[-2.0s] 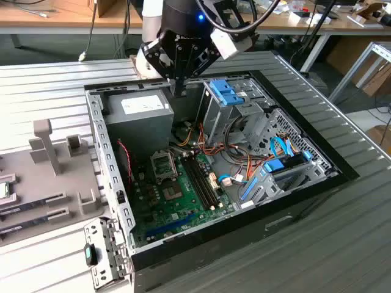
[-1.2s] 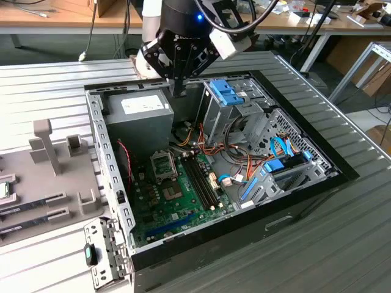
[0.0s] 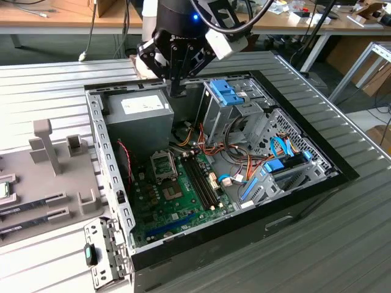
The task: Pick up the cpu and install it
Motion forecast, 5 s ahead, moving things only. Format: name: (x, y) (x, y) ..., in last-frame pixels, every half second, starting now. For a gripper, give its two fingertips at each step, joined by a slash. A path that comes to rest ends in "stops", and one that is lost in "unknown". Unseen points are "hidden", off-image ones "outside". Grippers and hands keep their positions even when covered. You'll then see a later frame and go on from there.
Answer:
gripper: (172, 92)/(172, 92) (171, 92)/(171, 93) (170, 93)/(170, 93) (169, 93)/(169, 93) (168, 93)/(168, 93) (168, 93)/(167, 93) (167, 93)/(166, 93) (166, 93)/(165, 93) (164, 93)/(164, 93) stops

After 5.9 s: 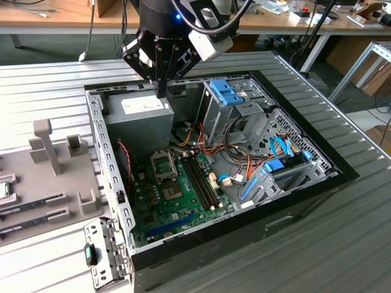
gripper: (160, 94)/(160, 94) (158, 94)/(158, 94) (156, 94)/(156, 94) (155, 94)/(155, 94) (153, 95)/(153, 95) (151, 95)/(151, 95) (150, 95)/(150, 95) (148, 95)/(148, 95) (147, 95)/(146, 95) stops

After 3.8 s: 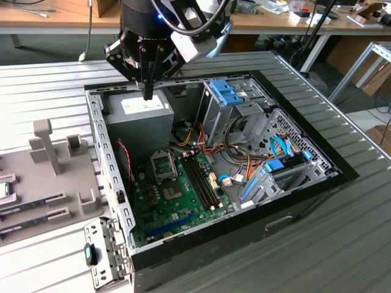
gripper: (147, 95)/(147, 95) (146, 96)/(146, 96) (145, 96)/(144, 96) (143, 96)/(142, 96) (141, 96)/(141, 96) (140, 96)/(140, 96) (139, 96)/(138, 96) (137, 97)/(137, 97) (136, 97)/(135, 97) (134, 97)/(133, 97) (132, 97)/(132, 97)

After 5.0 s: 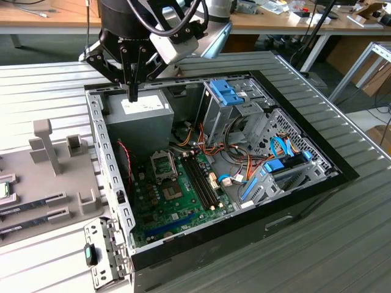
gripper: (132, 97)/(132, 97) (131, 97)/(130, 97) (129, 98)/(129, 98) (128, 98)/(128, 98) (125, 98)/(125, 98) (123, 98)/(123, 98) (121, 99)/(121, 99) (119, 99)/(119, 99) (118, 99)/(117, 99) (116, 99)/(116, 99) (114, 99)/(114, 99)

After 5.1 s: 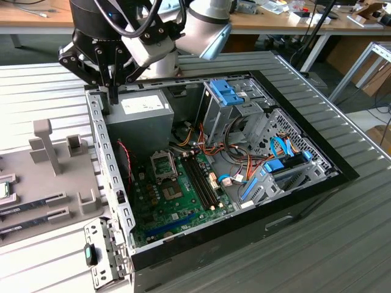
gripper: (114, 100)/(113, 100) (111, 100)/(111, 100) (109, 100)/(109, 100) (107, 100)/(107, 100) (106, 100)/(105, 101) (102, 101)/(101, 101) (98, 101)/(98, 101) (96, 102)/(96, 102) (94, 102)/(94, 102) (92, 102)/(91, 102) (90, 102)/(89, 103)

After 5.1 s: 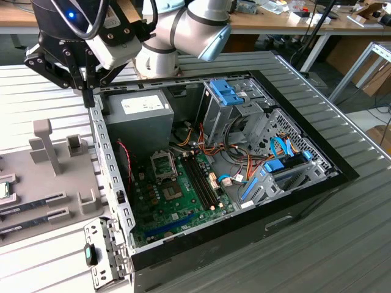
gripper: (89, 103)/(89, 103) (87, 103)/(87, 103) (85, 103)/(84, 103) (83, 103)/(82, 103) (80, 104)/(80, 104) (79, 104)/(78, 104) (76, 104)/(76, 104) (75, 104)/(74, 104) (73, 105)/(72, 105) (71, 105)/(70, 105) (69, 105)/(68, 105)

